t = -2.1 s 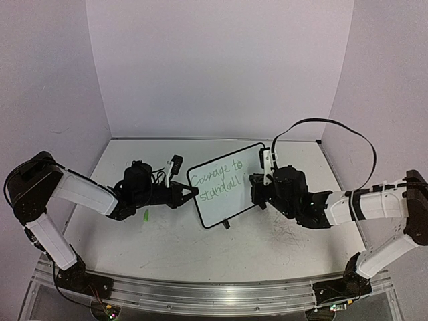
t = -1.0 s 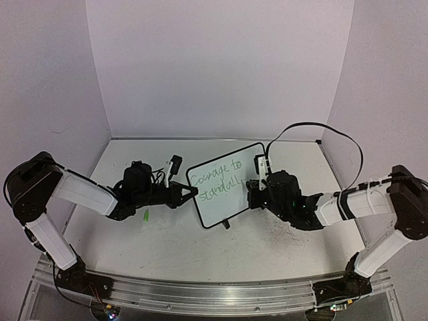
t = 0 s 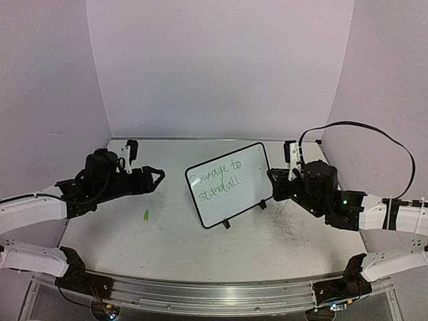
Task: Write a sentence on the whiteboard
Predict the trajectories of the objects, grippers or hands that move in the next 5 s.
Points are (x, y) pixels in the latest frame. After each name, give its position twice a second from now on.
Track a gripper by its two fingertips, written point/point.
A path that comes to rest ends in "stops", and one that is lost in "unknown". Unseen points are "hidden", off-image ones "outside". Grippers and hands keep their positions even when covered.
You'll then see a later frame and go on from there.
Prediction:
white marker pen: (278, 176) (277, 178) (276, 181) (273, 176) (267, 160) (229, 168) (201, 189) (193, 194) (190, 194) stops
green marker cap: (146, 215) hidden hidden hidden (140, 179) (163, 196) (168, 200) stops
robot's left gripper: (149, 177)/(163, 175) (132, 215)/(146, 213) (143, 214)/(151, 214) (145, 216)/(147, 217) (137, 189)/(139, 189) (173, 178)/(174, 180) (166, 201)/(166, 203) stops
robot's right gripper: (269, 172)/(271, 172) (267, 178)/(269, 178) (272, 179)/(274, 179) (271, 181)/(272, 181) (268, 159)/(269, 159) (232, 162)/(233, 162) (195, 190)/(196, 189) (190, 193)/(190, 193) (189, 193)/(190, 192) (189, 192)/(190, 192) (187, 189)/(188, 188)

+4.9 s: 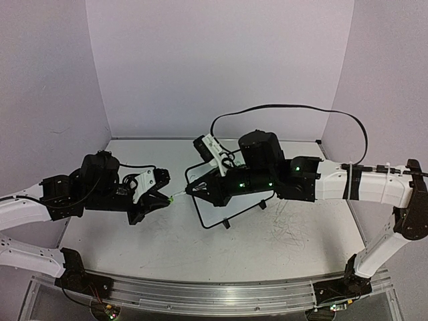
white marker pen: (189, 191) (191, 194) (193, 192) (190, 194) (182, 199) (175, 204) (191, 214) (233, 231) (270, 244) (278, 238) (285, 233)
green marker cap: (169, 199) (170, 200) (169, 200) (167, 203) (164, 208) (161, 213) (179, 222) (220, 237) (257, 249) (265, 244) (272, 238)
robot's left gripper: (167, 201)/(168, 203) (167, 201)/(168, 204) (167, 201)/(168, 204) (168, 202)/(168, 204) (168, 203)/(169, 206) (162, 213)/(163, 216) (149, 217)/(150, 220) (156, 196)/(162, 215) (157, 158)/(170, 176) (144, 140)/(162, 148) (121, 95)/(143, 96)
robot's right gripper: (188, 190)/(189, 189) (190, 193)/(191, 193) (192, 191)/(193, 190) (190, 193)/(191, 192) (188, 196)/(188, 196) (171, 208)/(172, 208) (156, 214)/(157, 213) (189, 221)/(190, 221) (269, 246)/(270, 246) (279, 224)/(293, 231) (352, 119)/(368, 135)

